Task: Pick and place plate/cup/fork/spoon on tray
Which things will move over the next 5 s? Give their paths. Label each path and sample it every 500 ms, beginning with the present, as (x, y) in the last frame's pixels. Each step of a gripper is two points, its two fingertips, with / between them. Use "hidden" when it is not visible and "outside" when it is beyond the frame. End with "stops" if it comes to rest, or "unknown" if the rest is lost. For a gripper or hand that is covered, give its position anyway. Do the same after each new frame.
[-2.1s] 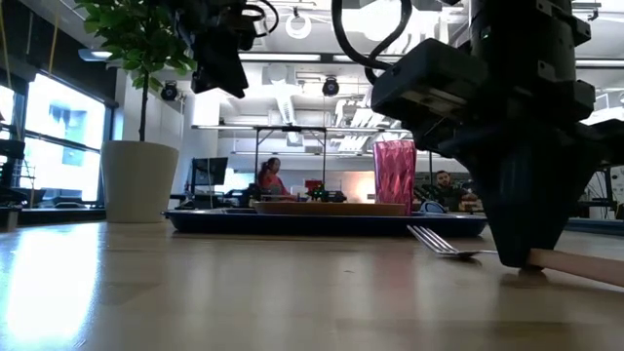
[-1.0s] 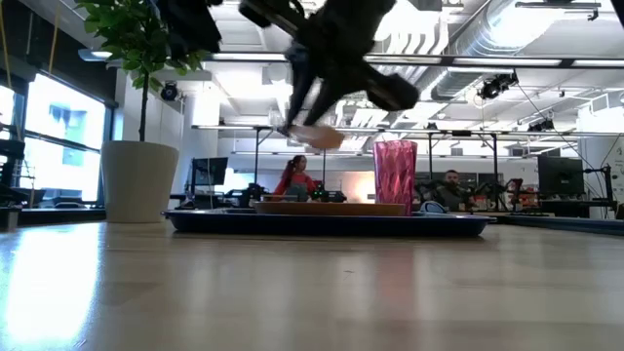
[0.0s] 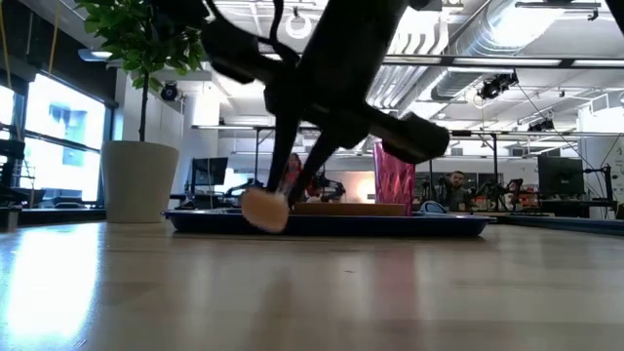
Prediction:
fork with wooden handle: (270, 207) (272, 235) (284, 239) (289, 245) (285, 251) stops
robot's left gripper: (208, 29)/(208, 19) (207, 29)/(208, 19) (208, 29)/(208, 19) (208, 29)/(208, 19) (207, 29)/(208, 19) (204, 46)/(208, 37) (210, 47)/(220, 35) (233, 69)/(247, 57) (254, 116)/(273, 104) (270, 177)/(293, 165) (279, 197)/(304, 185)
robot's right gripper: (277, 200)/(279, 201) (285, 225)/(288, 227) (298, 230)/(302, 232) (292, 229)/(307, 234) (298, 179)/(311, 184) (320, 70)/(328, 75) outside outside (414, 5)/(418, 9) (416, 7)/(420, 11) (418, 9)/(422, 12)

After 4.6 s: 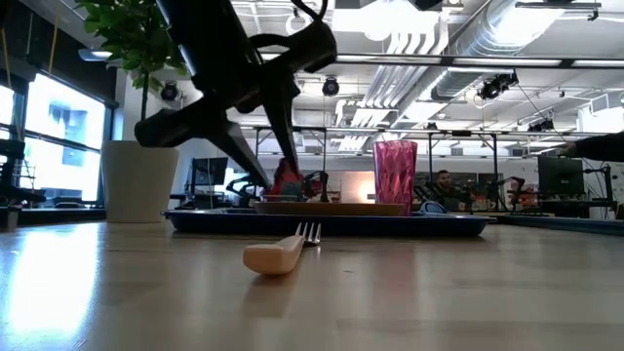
fork with wooden handle: (285, 251) (285, 251) (285, 251) (285, 251) (278, 249) (271, 247) (264, 246) (260, 241) (265, 213) (253, 150) (226, 126)
robot's left gripper: (273, 187)/(297, 175) (280, 199)/(305, 186) (287, 220)/(314, 207) (277, 241)/(305, 228) (290, 260)/(320, 246) (272, 270)/(289, 264) (269, 269)/(278, 267) (278, 246)/(286, 243) (286, 224)/(293, 220) (265, 159)/(271, 156) (233, 133)/(237, 131)
robot's right gripper: (417, 8)/(421, 12) (419, 9)/(422, 13) (419, 10)/(423, 14) (419, 10)/(423, 14) (419, 10)/(423, 14) (419, 10)/(423, 14) (419, 10)/(423, 14) (419, 10)/(423, 14) (419, 10)/(423, 14) (419, 16)/(423, 19) (419, 22)/(423, 25)

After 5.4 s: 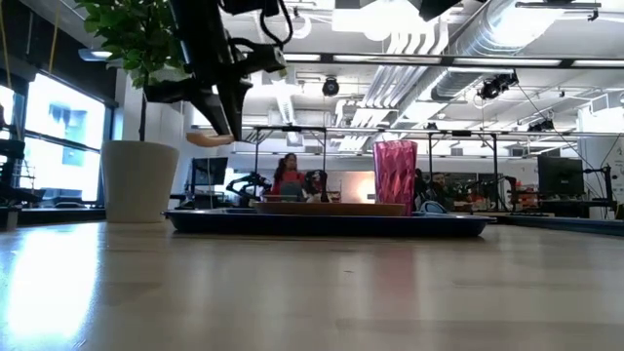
fork with wooden handle: (220, 139) (215, 190) (218, 198) (220, 207) (216, 212) stops
robot's left gripper: (232, 144)/(236, 143) (222, 191)/(226, 189) (222, 192)/(227, 190) (221, 209)/(225, 208) (218, 217)/(222, 216) (214, 218)/(221, 217) (212, 218)/(221, 217) (222, 193)/(229, 191) (242, 140)/(248, 135) (269, 95)/(273, 87) (270, 91)/(273, 83)
robot's right gripper: (421, 20)/(424, 24) (422, 19)/(424, 23) (421, 20)/(424, 23) (421, 19)/(425, 23) (421, 19)/(425, 23) (421, 19)/(425, 23) (421, 19)/(425, 23) (421, 18)/(425, 22) (450, 4)/(455, 10) (547, 20)/(556, 27) outside

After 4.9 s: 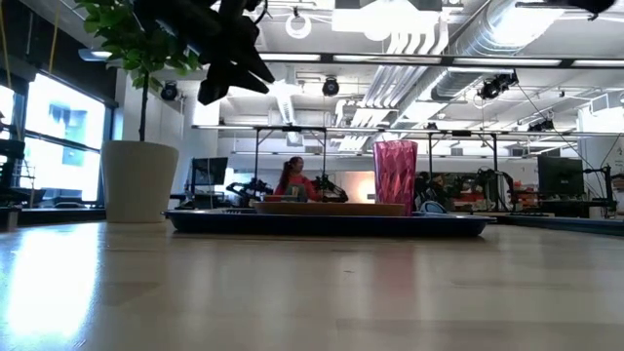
spoon with glossy tan handle: hidden hidden hidden hidden hidden hidden (609, 84) (520, 54) (371, 4) (371, 97) (383, 186)
robot's left gripper: (270, 91)/(273, 84) (271, 87)/(274, 79) (271, 83)/(274, 74) (271, 83)/(274, 75) (270, 84)/(273, 75) (265, 76)/(268, 66) (242, 75)/(244, 64) (232, 78)/(233, 67) (229, 85)/(229, 75) (211, 114)/(212, 107) (211, 114)/(211, 108)
robot's right gripper: outside outside outside outside outside outside outside (512, 30)/(515, 32) (363, 6)/(366, 8) (352, 111)/(356, 112) (372, 208)/(376, 208)

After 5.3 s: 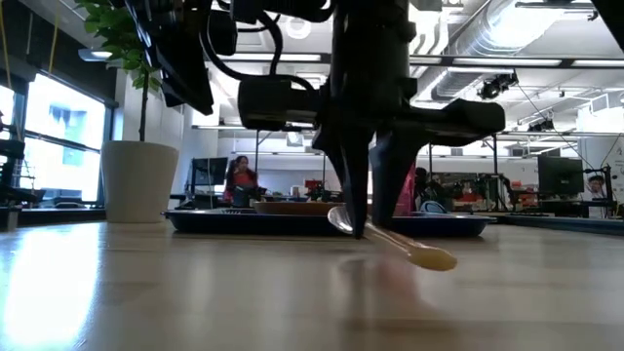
spoon with glossy tan handle: (390, 239) (386, 261) (375, 261) stops
robot's left gripper: (211, 114)/(211, 108) (209, 115)/(210, 108) (209, 115)/(210, 108) (210, 115)/(210, 108) (208, 116)/(212, 108) (216, 107)/(232, 91) outside outside (358, 19)/outside (353, 112)/(381, 91) (405, 45)/(431, 18)
robot's right gripper: (368, 233)/(373, 233) (360, 253)/(365, 253) (341, 250)/(371, 252) (350, 181)/(377, 184) (367, 64)/(383, 69) outside/(412, 5) outside outside/(456, 1) stops

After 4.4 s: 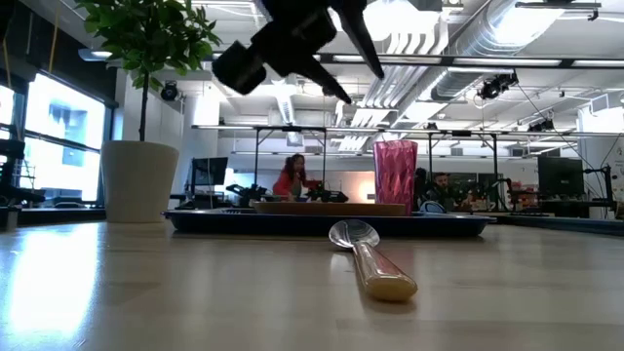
spoon with glossy tan handle: (372, 260) (372, 260) (372, 260) (372, 260) (372, 260) (372, 260) (371, 260) (344, 259) (337, 241) (352, 197) (363, 163)
robot's left gripper: (354, 100)/(381, 79) (398, 53)/(424, 27) (384, 96)/(411, 77) (374, 140)/(405, 125) (342, 189)/(379, 178) (337, 229)/(377, 220) (338, 268)/(380, 260) (327, 270)/(339, 269) (344, 262)/(353, 260) (366, 196)/(375, 193) (355, 171)/(361, 168)
robot's right gripper: outside/(455, 0) outside/(455, 0) outside/(455, 1) outside/(455, 1) outside/(455, 0) outside/(454, 0) outside/(454, 1) (452, 15)/(457, 19) stops

